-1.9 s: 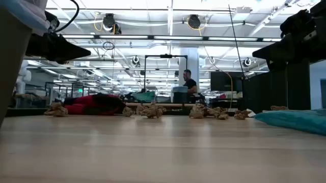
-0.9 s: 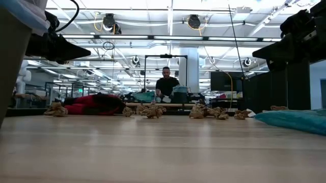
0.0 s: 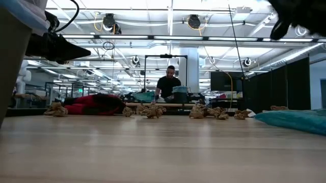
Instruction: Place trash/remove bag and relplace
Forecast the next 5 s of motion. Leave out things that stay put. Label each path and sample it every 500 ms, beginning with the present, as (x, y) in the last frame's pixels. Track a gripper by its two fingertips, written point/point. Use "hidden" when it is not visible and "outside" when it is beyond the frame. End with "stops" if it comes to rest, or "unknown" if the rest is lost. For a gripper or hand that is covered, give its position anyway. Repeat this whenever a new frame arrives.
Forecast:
crumpled brown paper ball: (152, 112) (152, 112) (152, 112) (152, 112) (152, 112) (149, 112) (147, 112) (145, 111) (139, 102) hidden hidden
robot's left gripper: (93, 52)/(93, 52) (93, 52)/(93, 52) (93, 52)/(93, 52) (93, 52)/(93, 52) (93, 52)/(93, 52) (93, 52)/(93, 52) (93, 52)/(93, 52) (93, 52)/(93, 52) (93, 52)/(93, 52) (94, 40)/(94, 40) outside
robot's right gripper: outside outside (220, 4)/(220, 4) (168, 47)/(169, 48) (152, 93)/(154, 91) (155, 114)/(158, 112) (146, 96)/(147, 96) (142, 98)/(148, 98) (145, 112)/(146, 112) (121, 9)/(121, 9) outside

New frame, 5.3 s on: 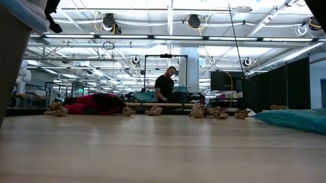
trash bin with plastic liner: (13, 51) (13, 51) (13, 51) (13, 51) (13, 51) (13, 51) (31, 58) (51, 67) (56, 68) (61, 69) (61, 69)
robot's left gripper: outside outside outside outside outside outside outside outside outside (68, 52)/(68, 52) (65, 79)/(69, 80)

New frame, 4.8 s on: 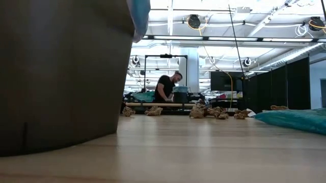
robot's left gripper: (65, 71)/(67, 71) (52, 89)/(58, 91) (65, 106)/(69, 107) (85, 97)/(85, 97) (90, 80)/(90, 80) (75, 106)/(79, 107) (80, 109)/(81, 109) (85, 92)/(88, 92) (79, 115)/(83, 118) (87, 93)/(87, 93) (94, 9)/(94, 9)

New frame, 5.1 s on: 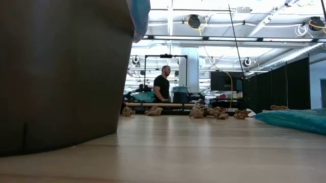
trash bin with plastic liner: (61, 69) (61, 69) (61, 69) (61, 69) (61, 69) (73, 65) (96, 60) (107, 59) stops
robot's left gripper: outside outside outside outside outside (119, 6)/(119, 6) (143, 21)/(143, 21) (133, 9)/(133, 9) (125, 45)/(125, 45) (127, 73)/(128, 72) (123, 114)/(125, 113)
robot's right gripper: outside outside outside outside outside outside outside outside outside outside outside/(194, 0)

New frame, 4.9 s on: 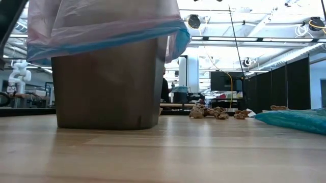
trash bin with plastic liner: (107, 59) (107, 59) (107, 59) (107, 59) (107, 59) (107, 59) (107, 59) (101, 60) (95, 61) stops
robot's left gripper: (122, 104)/(124, 102) (131, 114)/(131, 113) (147, 41)/(147, 41) outside (117, 0)/(117, 0) (115, 1)/(115, 1) (111, 2)/(111, 2) (109, 1)/(109, 1) (106, 4)/(106, 4) stops
robot's right gripper: outside/(194, 0) outside/(194, 0) outside outside (166, 22)/(167, 24) (159, 8)/(159, 8) (151, 12)/(151, 12) (148, 23)/(148, 23) (140, 59)/(140, 61) (127, 90)/(133, 91) (121, 109)/(128, 109)

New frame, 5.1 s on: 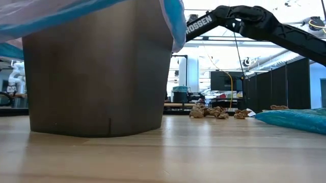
robot's left gripper: (105, 5)/(105, 5) (105, 5)/(105, 5) (105, 7)/(105, 7) (104, 7)/(104, 7) (102, 7)/(102, 7) (102, 7)/(102, 7) (101, 8)/(101, 8) (104, 9)/(104, 9) (116, 36)/(116, 36) (128, 77)/(128, 77) (125, 102)/(125, 102)
robot's right gripper: (123, 111)/(128, 111) (128, 92)/(128, 92) (126, 87)/(128, 88) (117, 105)/(128, 106) (122, 101)/(124, 102) (118, 100)/(130, 103) (119, 101)/(129, 104) (125, 83)/(125, 83) (162, 42)/(162, 42) (175, 37)/(175, 37) (181, 30)/(181, 30)

